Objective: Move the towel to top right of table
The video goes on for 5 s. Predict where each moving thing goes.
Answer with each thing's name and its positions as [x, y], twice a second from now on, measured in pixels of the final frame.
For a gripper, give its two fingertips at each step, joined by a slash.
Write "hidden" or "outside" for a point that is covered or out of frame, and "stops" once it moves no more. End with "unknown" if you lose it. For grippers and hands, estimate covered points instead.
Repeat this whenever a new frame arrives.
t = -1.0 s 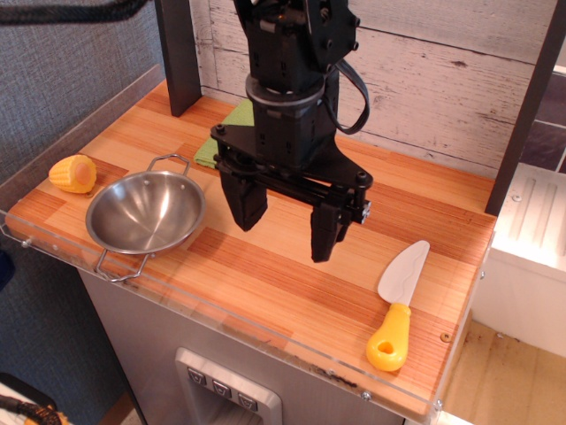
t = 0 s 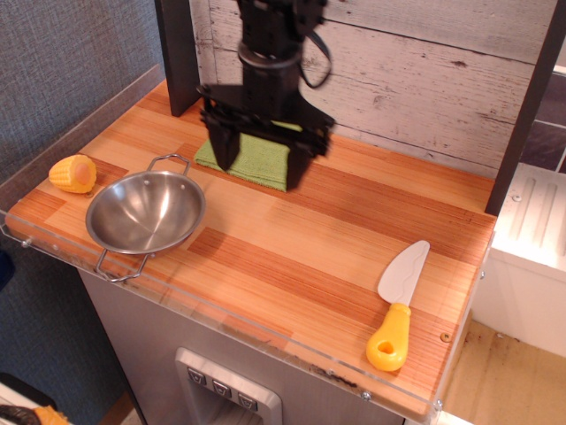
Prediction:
green towel: [263, 144] [263, 144] [263, 144] [263, 144] [263, 144] [265, 146] [319, 164] [374, 179] [414, 194] [407, 196] [401, 197]
black robot gripper: [225, 170]/[291, 190] [200, 134]/[256, 140] [233, 129]/[282, 138] [238, 140]/[284, 152] [238, 143]/[283, 156] [240, 144]/[285, 157] [294, 157]/[342, 173] [349, 170]/[401, 187] [387, 185]/[441, 205] [379, 175]/[436, 196] [371, 165]/[430, 187]

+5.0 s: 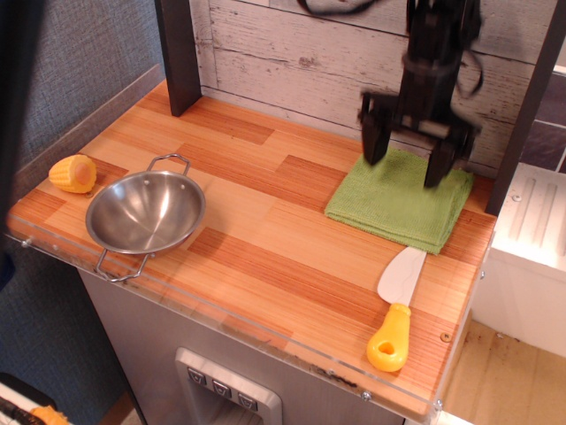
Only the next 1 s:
black robot gripper: [371, 165]/[430, 187] [317, 141]/[383, 165] [273, 138]/[345, 161]

